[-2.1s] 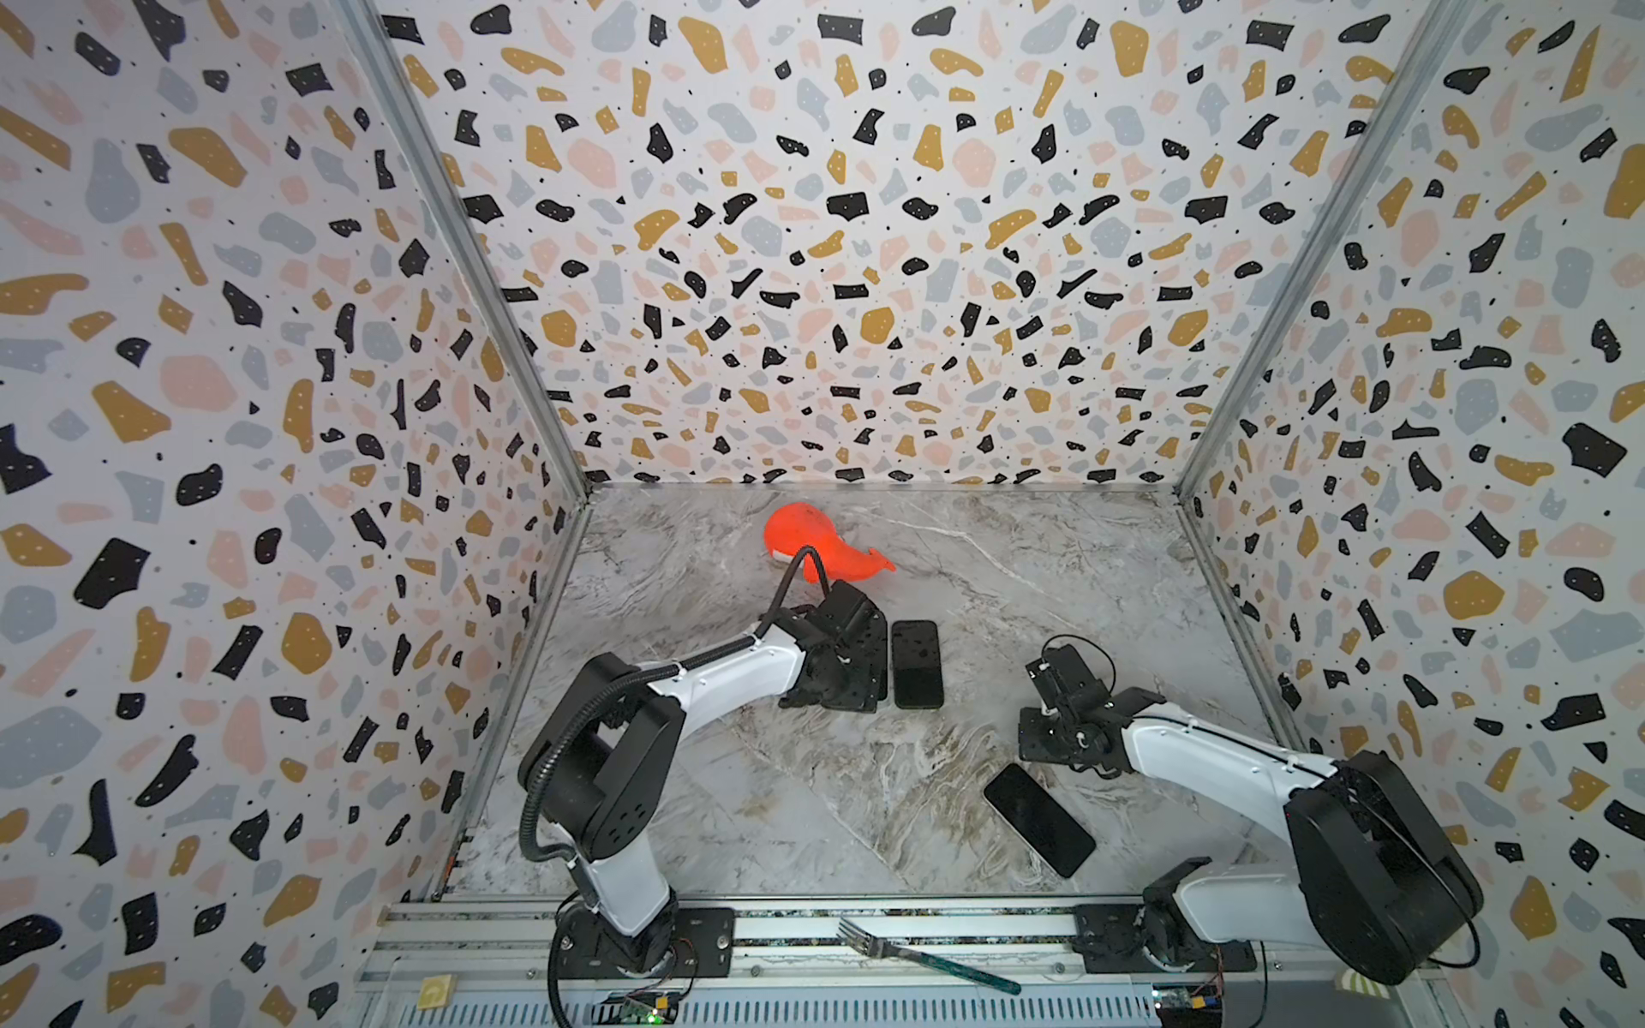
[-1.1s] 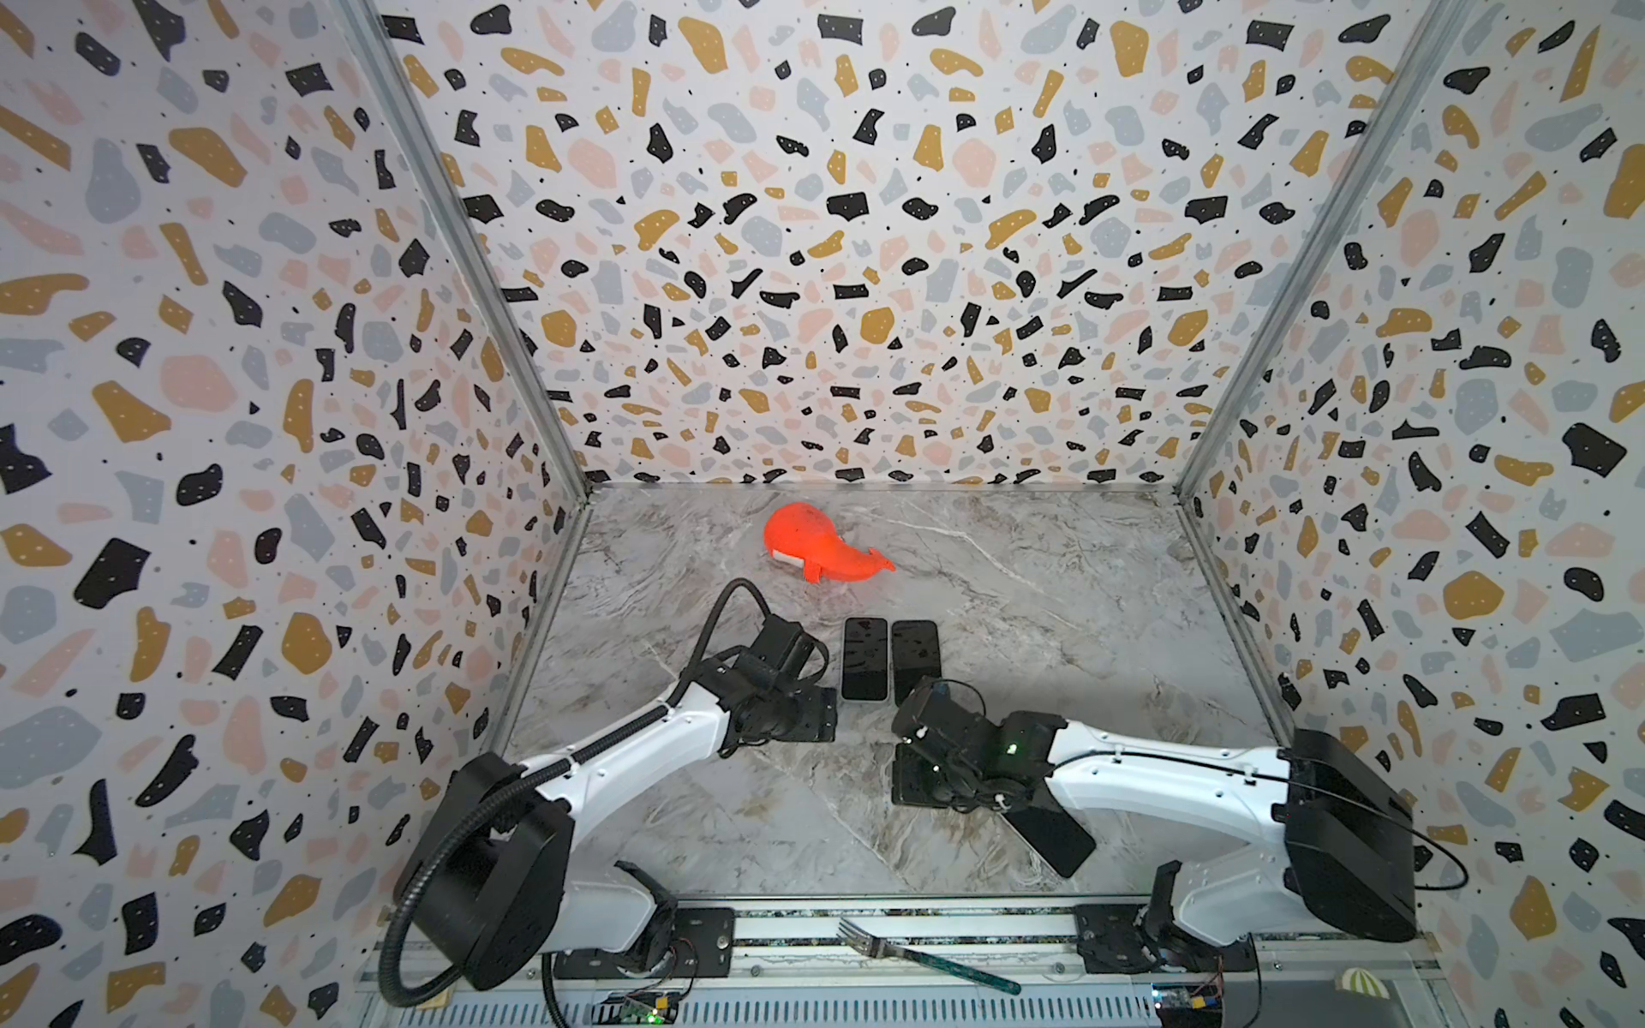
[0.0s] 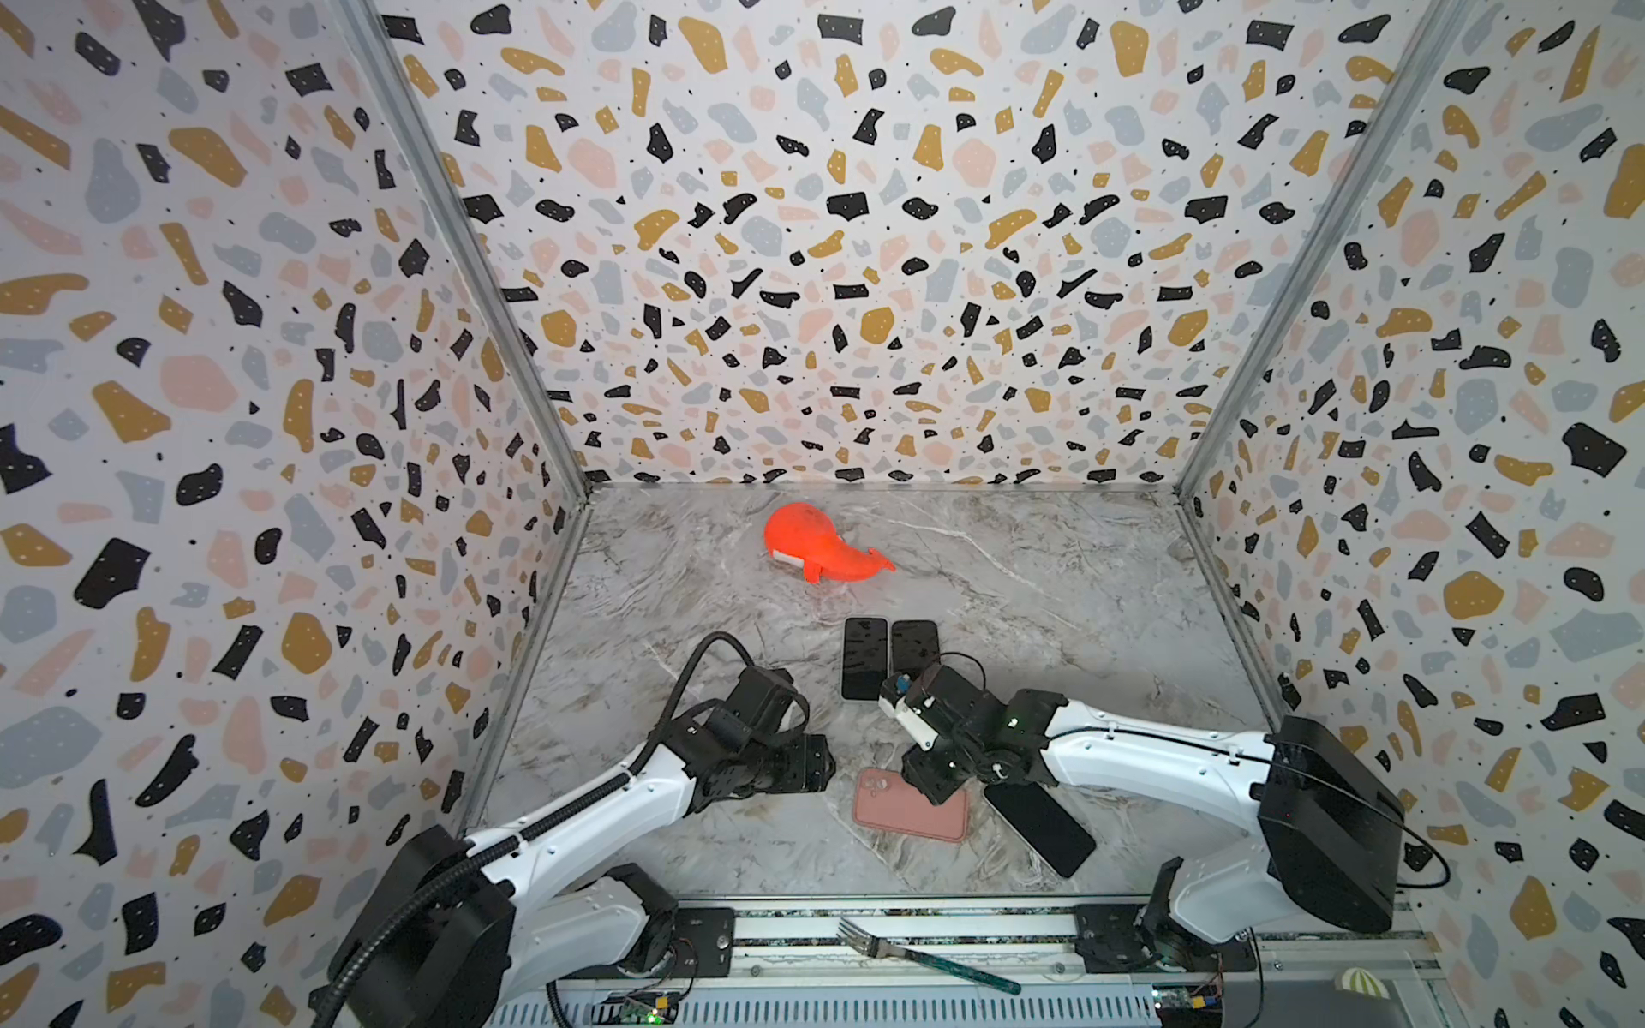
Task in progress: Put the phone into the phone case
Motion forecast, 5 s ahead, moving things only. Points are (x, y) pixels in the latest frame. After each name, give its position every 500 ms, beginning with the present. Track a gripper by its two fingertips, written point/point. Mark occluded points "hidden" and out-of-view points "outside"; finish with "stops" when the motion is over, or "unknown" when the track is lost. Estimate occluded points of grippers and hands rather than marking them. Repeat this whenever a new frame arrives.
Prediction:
left gripper: (828, 786)/(828, 740) (835, 789)/(833, 743) (840, 788)/(838, 745) (841, 785)/(841, 742) (846, 782)/(846, 738) (849, 784)/(849, 740) (852, 786)/(852, 742) (854, 786)/(854, 743) (856, 786)/(856, 743) stops
right gripper: (930, 802)/(907, 768) (936, 807)/(910, 774) (930, 810)/(906, 774) (930, 822)/(913, 778) (947, 828)/(936, 782) (992, 819)/(977, 774) (1036, 811)/(1017, 766) (1040, 826)/(1026, 779) (1016, 857)/(1013, 805) (984, 869)/(979, 817) (989, 867)/(981, 817)

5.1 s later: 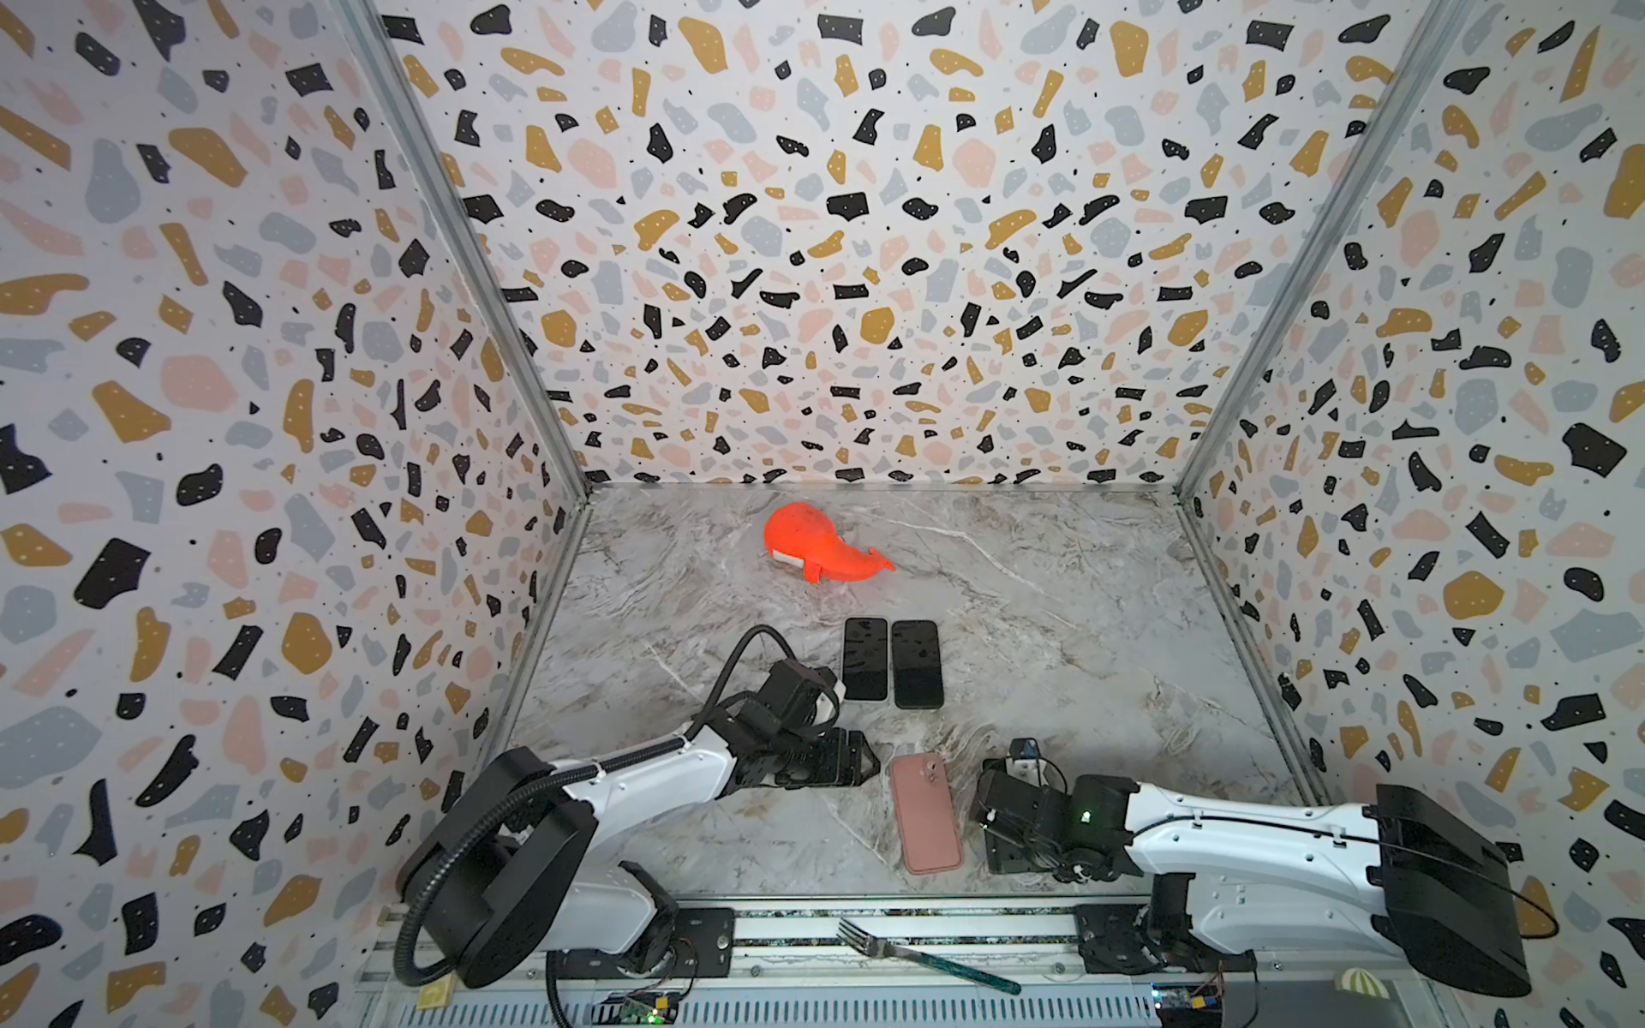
black phone: (1013, 817) (1004, 793) (991, 787) (990, 783) (991, 779) (990, 774) (982, 767) (977, 763) (975, 762) (972, 761) (980, 728)
left gripper: (869, 779)/(869, 740) (896, 759)/(894, 722) (917, 744)/(913, 717) (923, 741)/(917, 717) (926, 739)/(919, 717) (929, 737)/(922, 716) (933, 734)/(927, 714) (936, 731)/(930, 712) (933, 732)/(930, 714) (929, 736)/(930, 718) (935, 712)/(934, 692)
right gripper: (990, 866)/(982, 817) (994, 844)/(984, 799) (986, 836)/(976, 794) (982, 825)/(972, 784) (979, 813)/(969, 772) (976, 802)/(966, 761) (975, 792)/(965, 751) (974, 786)/(964, 745) (980, 786)/(970, 745) (989, 784)/(979, 745) (1018, 753)/(1006, 716)

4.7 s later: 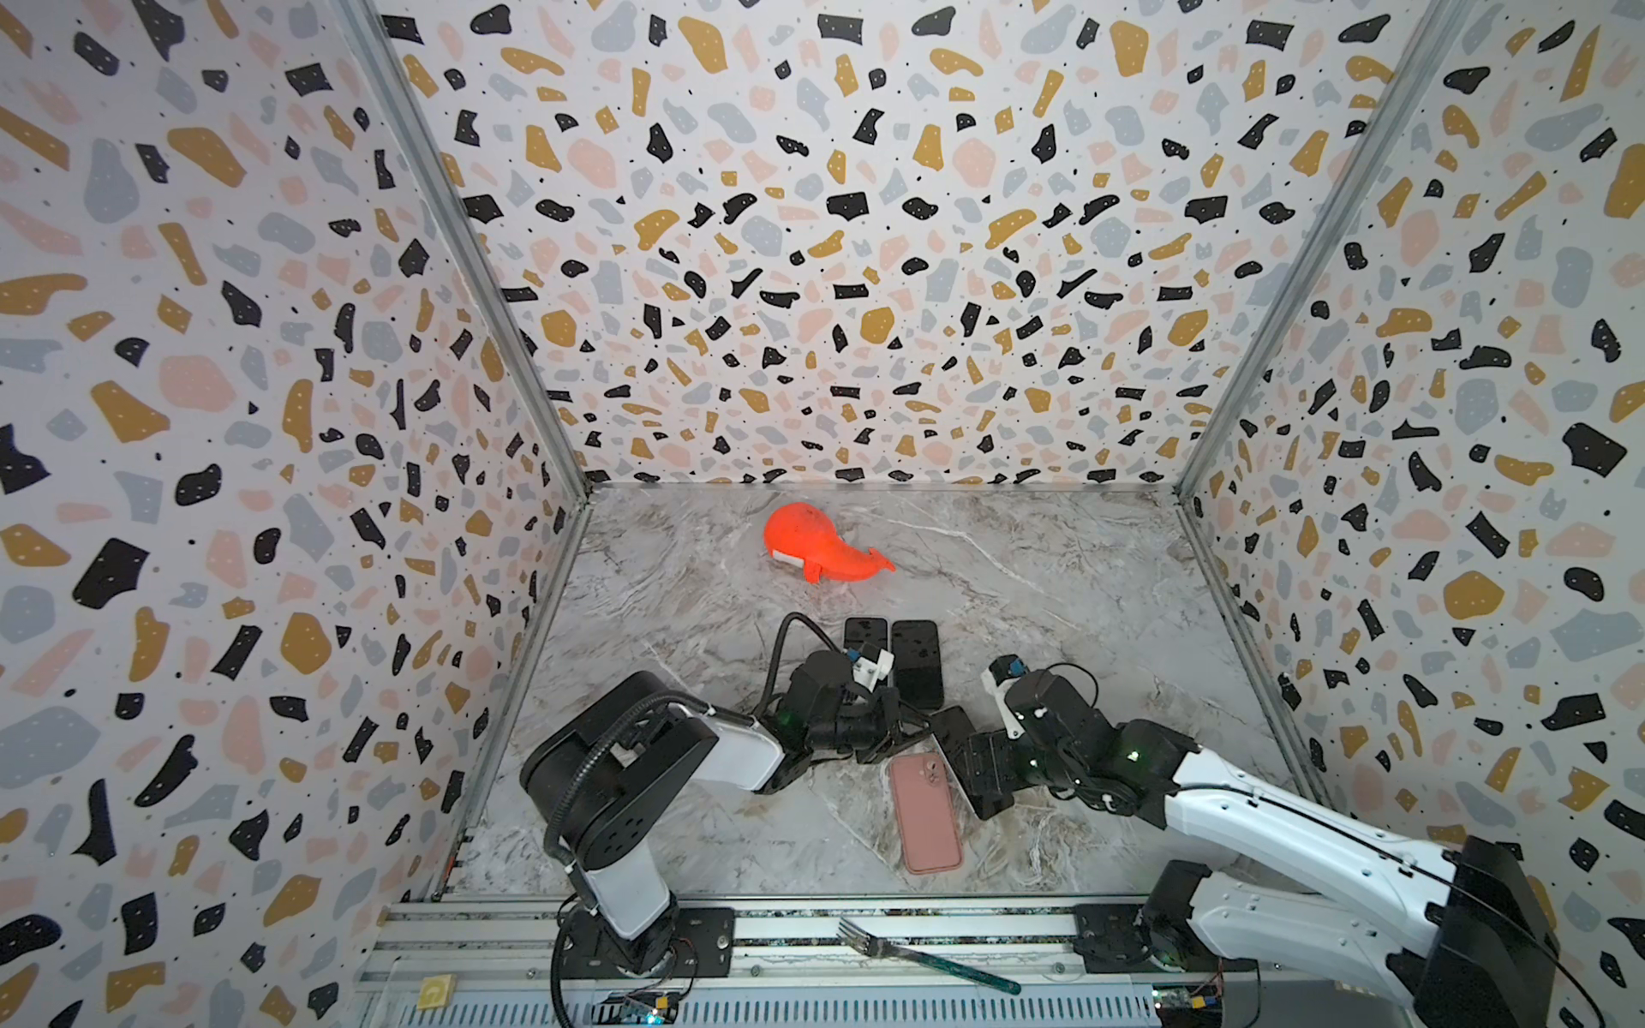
black phone: (972, 761) (984, 712) (982, 696) (982, 690) (982, 685) (986, 686) (996, 693) (1000, 699) (1002, 699) (996, 705) (966, 739)
pink phone case: (923, 810) (923, 810) (923, 810) (923, 810) (923, 810) (923, 810) (923, 810) (923, 810) (925, 812) (923, 782) (902, 768)
left gripper: (928, 738)/(930, 720) (938, 699)/(936, 678) (936, 686)/(933, 668) (934, 683)/(930, 665) (933, 680)/(928, 662) (926, 697)/(925, 678) (910, 743)/(919, 723) (907, 774)/(925, 753) (912, 781)/(930, 761) (884, 783)/(902, 751) (865, 784)/(877, 744)
right gripper: (992, 784)/(982, 745) (1031, 738)/(1018, 702) (1023, 743)/(1028, 714) (1026, 733)/(1033, 711) (1028, 725)/(1036, 708) (1032, 724)/(1039, 709) (1041, 729)/(1048, 714) (1044, 732)/(1054, 717) (1046, 732)/(1054, 717) (1042, 732)/(1052, 717) (1018, 755)/(1025, 738)

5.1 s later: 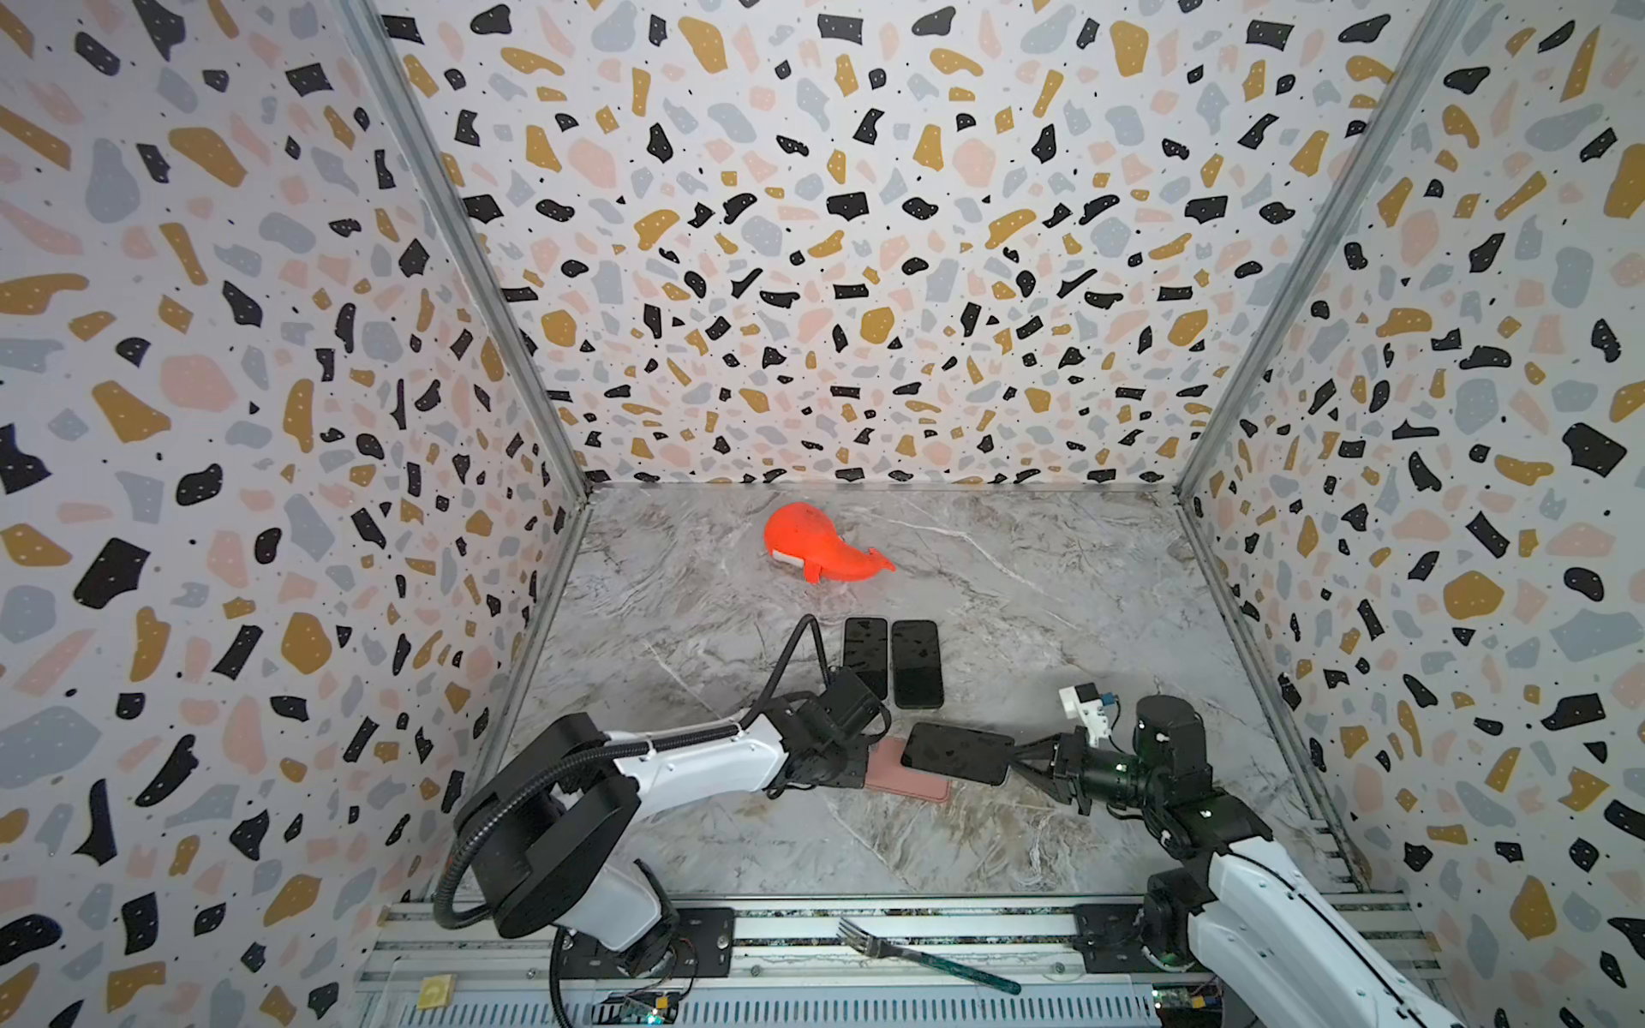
black phone: (956, 750) (930, 766) (927, 763) (922, 760) (920, 760) (917, 760) (912, 758) (906, 756) stops
right gripper: (1010, 763)/(1015, 745) (984, 766)/(990, 750) (978, 763)/(984, 747) (974, 760)/(981, 744) (972, 758)/(978, 743) (968, 759)/(973, 743) (963, 760)/(968, 743) (958, 760)/(963, 743) stops

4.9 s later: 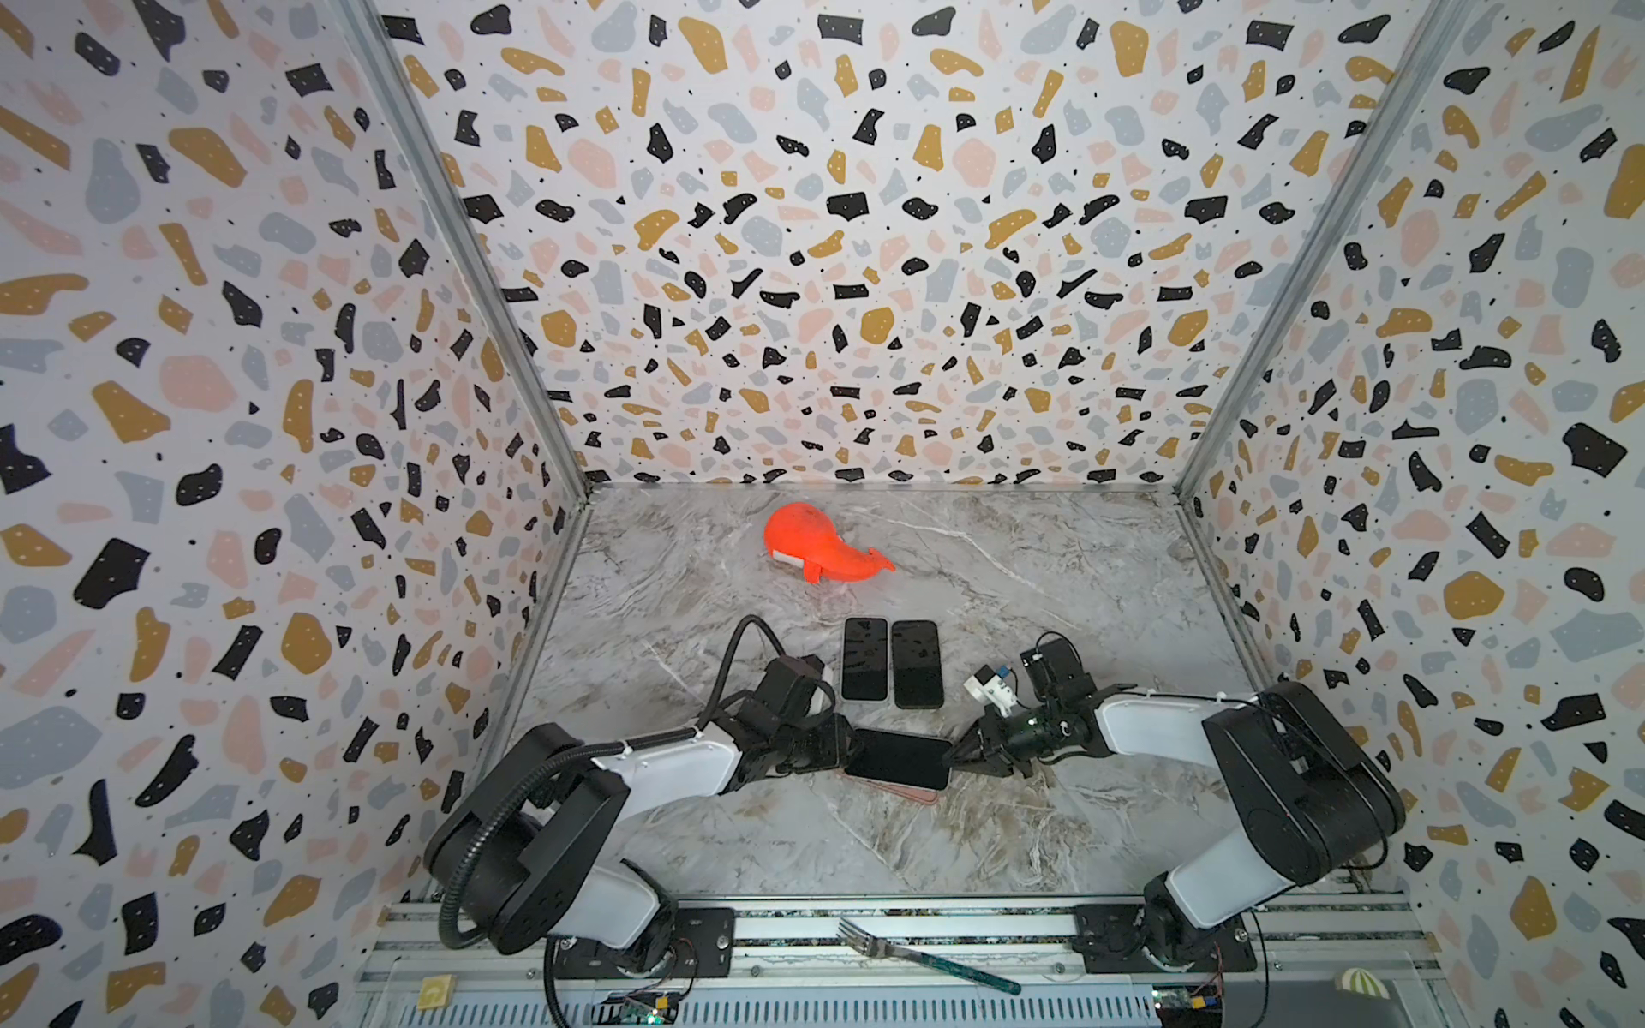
left gripper: (840, 766)/(846, 732) (839, 768)/(844, 734) (838, 768)/(843, 735) (844, 775)/(848, 738) (850, 777)/(853, 740) (851, 786)/(853, 750) (869, 803)/(868, 769) (877, 804)/(873, 770) (880, 799)/(876, 764) (882, 799)/(879, 764) (884, 823)/(881, 791)
right gripper: (949, 763)/(954, 745) (945, 763)/(950, 745) (943, 766)/(947, 747) (946, 768)/(947, 746) (960, 766)/(960, 741) (958, 762)/(949, 738) (954, 763)/(940, 738) (954, 782)/(940, 751) (952, 806)/(941, 771) (951, 826)/(941, 791) (953, 829)/(943, 799)

